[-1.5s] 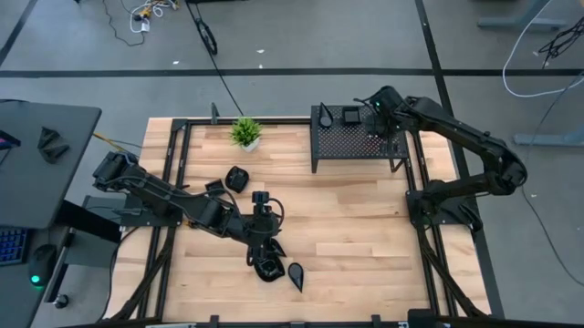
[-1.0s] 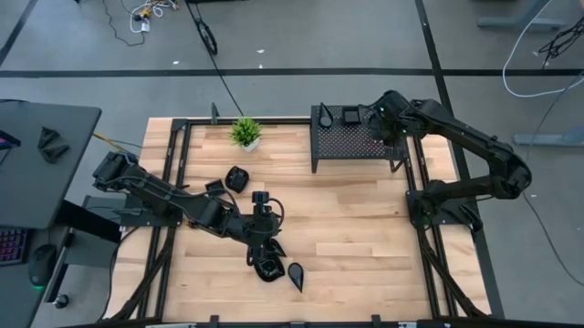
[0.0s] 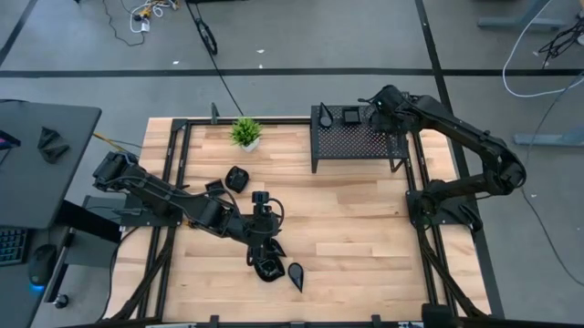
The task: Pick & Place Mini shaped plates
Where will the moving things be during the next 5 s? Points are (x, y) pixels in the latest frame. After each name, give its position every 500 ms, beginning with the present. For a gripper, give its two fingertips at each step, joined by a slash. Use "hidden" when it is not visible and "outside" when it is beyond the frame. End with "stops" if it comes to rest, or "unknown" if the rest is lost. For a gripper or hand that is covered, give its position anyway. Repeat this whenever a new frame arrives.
robot's left gripper: (281, 217)/(281, 229) (281, 217)/(281, 229) (283, 216)/(283, 228) (283, 216)/(283, 228) (283, 216)/(283, 228) (269, 217)/(270, 229) (245, 229)/(247, 241) (244, 233)/(247, 245) (254, 236)/(258, 248) (258, 243)/(261, 255) (257, 243)/(260, 256)
robot's right gripper: (394, 124)/(394, 120) (399, 119)/(400, 117) (399, 112)/(399, 112) (393, 111)/(393, 111) (387, 108)/(388, 108) (340, 150)/(340, 150) (300, 229)/(300, 228) (299, 276)/(298, 261) (290, 304)/(288, 286) (292, 310)/(294, 302) (296, 300)/(298, 291)

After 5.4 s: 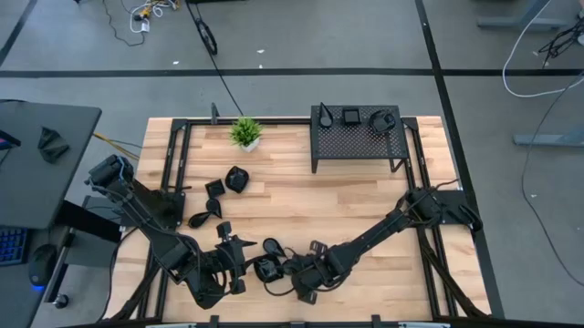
black teardrop mini plate: hidden hidden hidden (290, 257) (290, 256) (290, 256) (290, 256) (296, 238) (310, 177) (323, 120) (325, 113)
robot's right gripper: (301, 278)/(303, 268) (292, 242)/(297, 234) (292, 254)/(297, 244) (288, 261)/(294, 251) (291, 258)/(295, 250) (292, 259)/(296, 254) (294, 256)/(294, 255) (302, 241)/(302, 241) (314, 174)/(314, 174) (330, 117)/(331, 117) (331, 113)/(332, 113)

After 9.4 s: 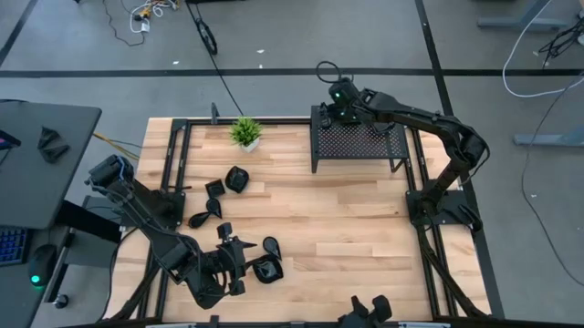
robot's left gripper: (257, 245)/(260, 257) (257, 245)/(260, 257) (257, 245)/(260, 257) (257, 245)/(260, 257) (257, 245)/(260, 257) (257, 245)/(260, 257) (251, 249)/(253, 262) (218, 238)/(222, 249) (225, 215)/(229, 225) (244, 194)/(245, 204) (241, 186)/(243, 195)
robot's right gripper: (328, 111)/(331, 110) (330, 116)/(331, 116) (331, 117)/(331, 117) (330, 117)/(331, 117) (330, 118)/(332, 117) (325, 115)/(326, 115) (294, 153)/(294, 153) (282, 240)/(283, 239) (289, 281)/(290, 280) (286, 272)/(286, 272) (286, 272)/(286, 272)

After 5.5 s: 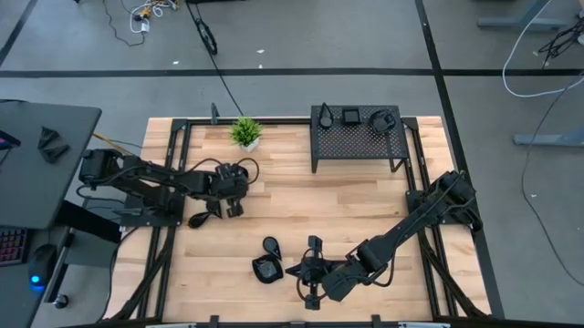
black polygonal mini plate: (237, 178) (245, 181) (262, 210) (272, 228) (276, 237) (280, 244) (283, 244) (316, 238) (368, 167) (377, 141) (379, 130)
robot's left gripper: (240, 188)/(241, 191) (241, 193)/(241, 193) (254, 220)/(254, 220) (268, 251)/(268, 251) (271, 253)/(271, 254) (272, 253)/(272, 254) (277, 248)/(276, 255) (255, 224)/(257, 238) (261, 228)/(263, 241) (261, 227)/(263, 240) (265, 223)/(267, 235)
robot's right gripper: (286, 272)/(286, 272) (286, 272)/(286, 272) (285, 272)/(285, 271) (282, 260)/(281, 252) (280, 259)/(279, 252) (280, 255)/(280, 252) (283, 253)/(283, 253) (317, 259)/(317, 259) (375, 181)/(375, 181) (381, 144)/(381, 144) (377, 126)/(377, 126)

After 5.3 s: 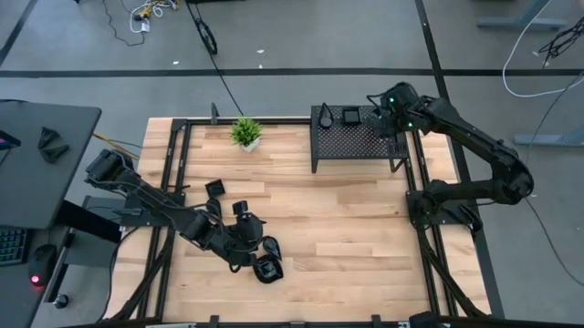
robot's right gripper: (379, 128)/(379, 128) (380, 130)/(380, 129) (386, 133)/(385, 127) (396, 124)/(397, 121) (396, 124)/(396, 120) (398, 124)/(398, 115) (385, 120)/(387, 111) (376, 124)/(377, 123) (386, 121)/(386, 121) (381, 119)/(382, 119) (379, 127)/(379, 126)

